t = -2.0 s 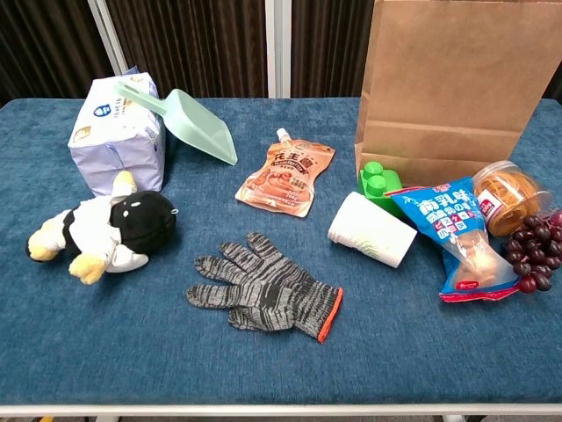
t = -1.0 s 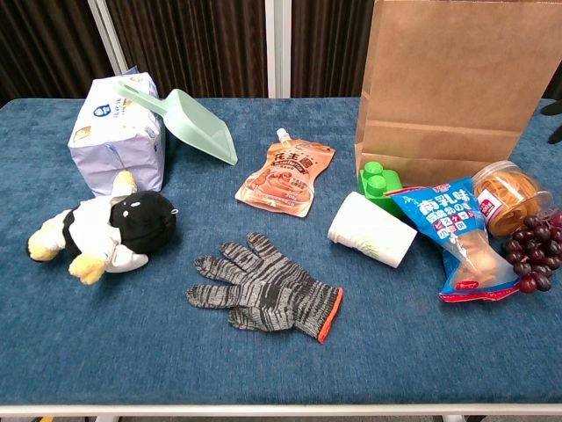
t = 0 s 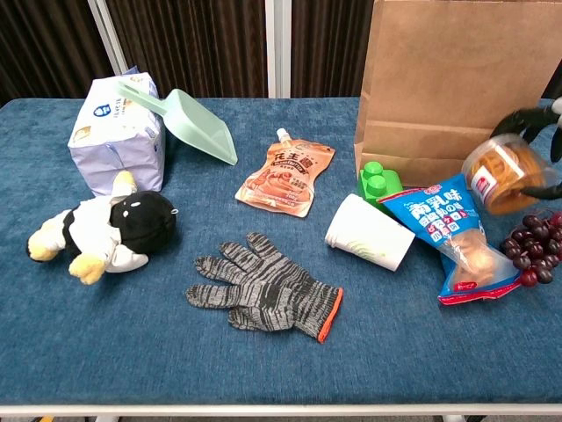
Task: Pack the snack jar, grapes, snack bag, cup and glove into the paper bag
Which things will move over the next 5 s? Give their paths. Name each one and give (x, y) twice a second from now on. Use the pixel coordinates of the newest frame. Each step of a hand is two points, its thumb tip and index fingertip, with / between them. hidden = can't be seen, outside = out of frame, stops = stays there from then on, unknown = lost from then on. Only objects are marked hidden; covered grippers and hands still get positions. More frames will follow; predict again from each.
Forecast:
clear plastic snack jar: (507, 174) (522, 16) hidden hidden (496, 1) hidden hidden hidden hidden hidden hidden
bunch of purple grapes: (535, 247) (536, 251) (536, 251) (536, 251) (536, 251) (536, 251) (536, 251) (536, 251) (544, 225) (556, 186) hidden
five-fingered robot hand: (522, 191)/(491, 138) outside outside outside outside outside outside (558, 243)/(523, 176) (557, 237)/(511, 190) (560, 186)/(530, 158) outside

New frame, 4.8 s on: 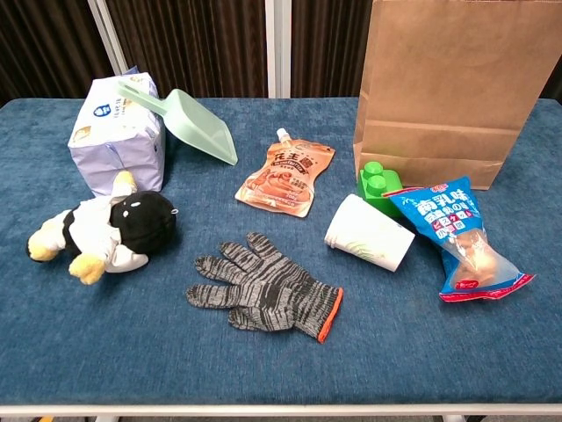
blue snack bag: (460, 239) (460, 239) (460, 239) (460, 239) (460, 239) (460, 239) (460, 239) (453, 235) (456, 178) hidden hidden
five-fingered robot hand: outside outside outside outside outside outside (560, 215)/(493, 134) (494, 237)/(442, 169) (484, 194)/(435, 116) outside outside

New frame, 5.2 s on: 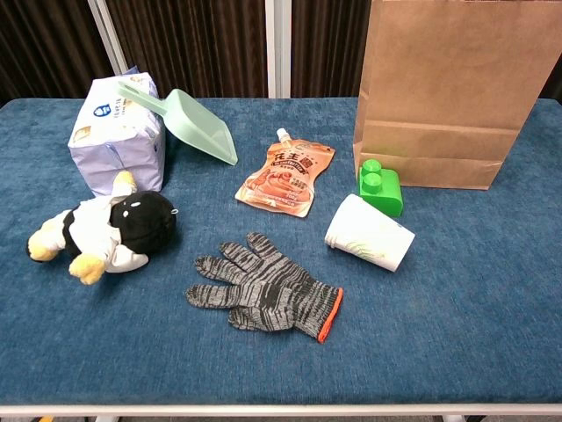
white paper cup: (369, 233) (369, 233) (369, 233) (369, 233) (369, 233) (368, 233) (369, 231) (379, 217) (389, 185) (408, 1) hidden
five-fingered robot hand: outside outside outside outside (475, 74)/(420, 23) (414, 215)/(335, 125) (371, 234)/(309, 173) (363, 217)/(341, 202) (371, 201)/(364, 190) outside outside

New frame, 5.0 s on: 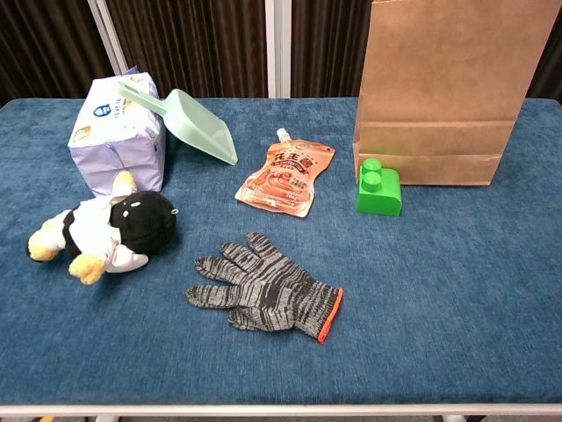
gray knit glove with orange cuff: (268, 289) (268, 289) (268, 289) (268, 289) (268, 289) (268, 289) (268, 291) (272, 283) (256, 172) hidden hidden
five-fingered robot hand: outside outside outside outside (396, 147)/(321, 47) (335, 280)/(243, 208) (312, 329)/(211, 265) (285, 295)/(255, 279) (279, 191)/(244, 159) outside outside

